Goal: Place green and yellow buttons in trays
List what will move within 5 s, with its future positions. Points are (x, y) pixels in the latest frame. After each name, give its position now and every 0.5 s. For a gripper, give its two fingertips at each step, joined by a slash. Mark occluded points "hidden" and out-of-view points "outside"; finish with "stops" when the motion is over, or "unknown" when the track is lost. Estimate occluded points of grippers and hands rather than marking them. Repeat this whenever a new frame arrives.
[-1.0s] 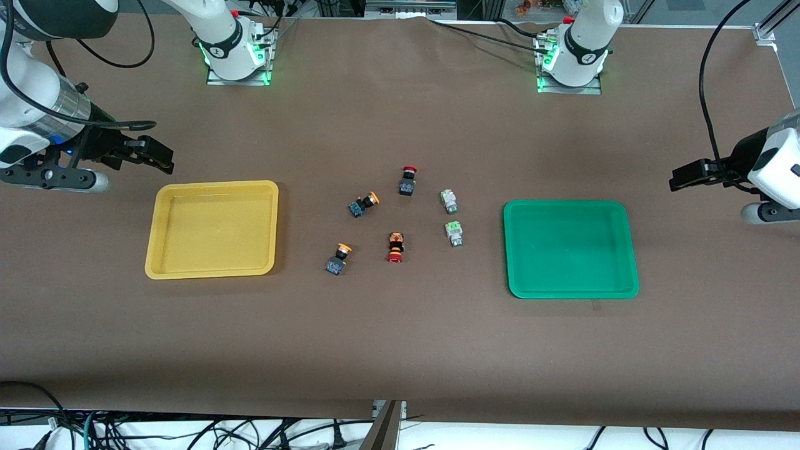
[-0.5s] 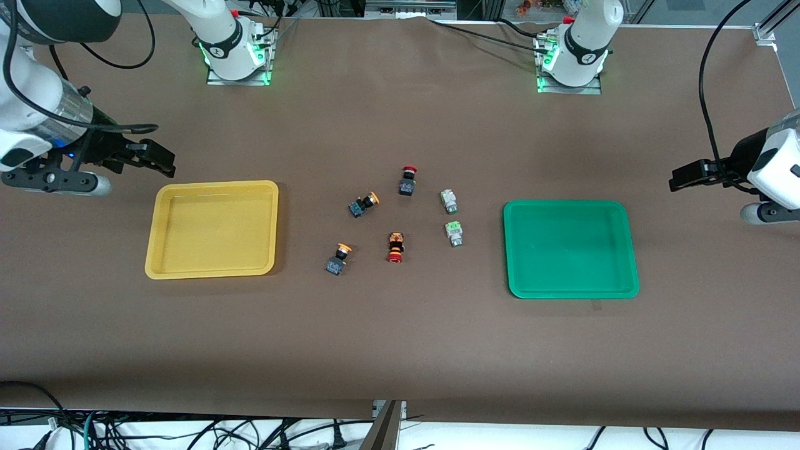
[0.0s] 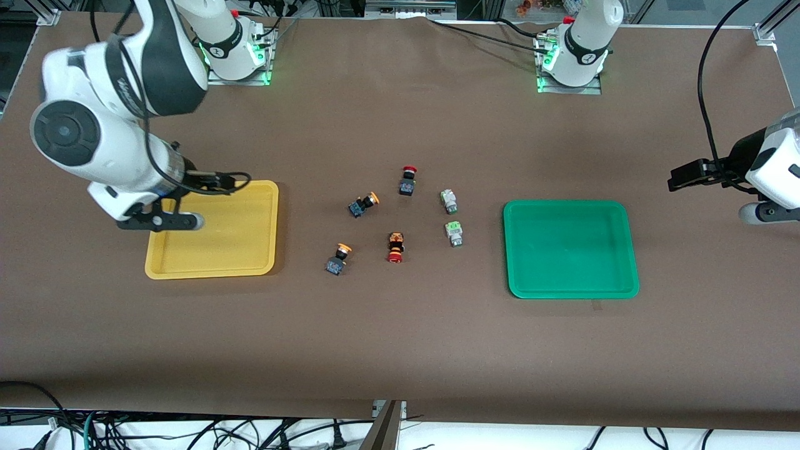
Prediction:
yellow-capped push button: (339, 259) (339, 259) (337, 258) (316, 254) (247, 241) (216, 228) hidden (216, 228) (216, 228) (216, 228) hidden
yellow-capped push button: (362, 204) (362, 204) (362, 204) (362, 204) (362, 204) (362, 204) (362, 204) (362, 204) (361, 204) (349, 210) (278, 216)
robot's left gripper: (670, 185)/(717, 181) (670, 186)/(717, 181) (631, 204)/(674, 199) (515, 246)/(549, 235) (467, 253)/(498, 241) (441, 236)/(471, 226) (439, 228)/(457, 222) (475, 238)/(489, 235) (560, 238)/(575, 240) (588, 234)/(603, 237) (538, 235)/(569, 236)
robot's right gripper: (182, 190)/(226, 191) (282, 233)/(313, 248) (324, 253)/(348, 270) (325, 255)/(336, 262) (233, 242)/(247, 244) (210, 228)/(230, 231) (253, 215)/(278, 228) (330, 201)/(348, 221) (355, 200)/(370, 218) (343, 209)/(352, 218) (268, 219)/(282, 224)

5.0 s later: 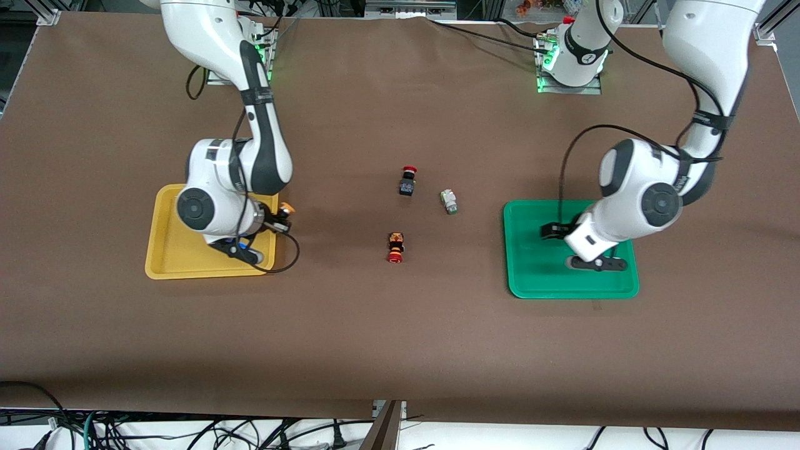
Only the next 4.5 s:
yellow-capped push button: (280, 215) (251, 232) (251, 237) stops
green and white push button: (449, 200) (449, 200) hidden hidden hidden hidden hidden hidden (541, 243) (541, 243)
robot's left gripper: (545, 236)/(575, 238) (458, 224)/(488, 216) (430, 209)/(459, 200) (436, 200)/(448, 196) (482, 220)/(494, 219) (532, 234)/(544, 235) (535, 239)/(566, 239) (607, 231)/(652, 223) (683, 199)/(728, 189) (682, 195)/(728, 185)
robot's right gripper: (273, 218)/(286, 223) (243, 233)/(257, 236) (234, 236)/(258, 241) (239, 235)/(273, 240) (213, 215)/(251, 215) (177, 190)/(217, 188) (128, 161)/(171, 159) (113, 157)/(159, 153) (96, 156)/(145, 153) (95, 161)/(144, 158)

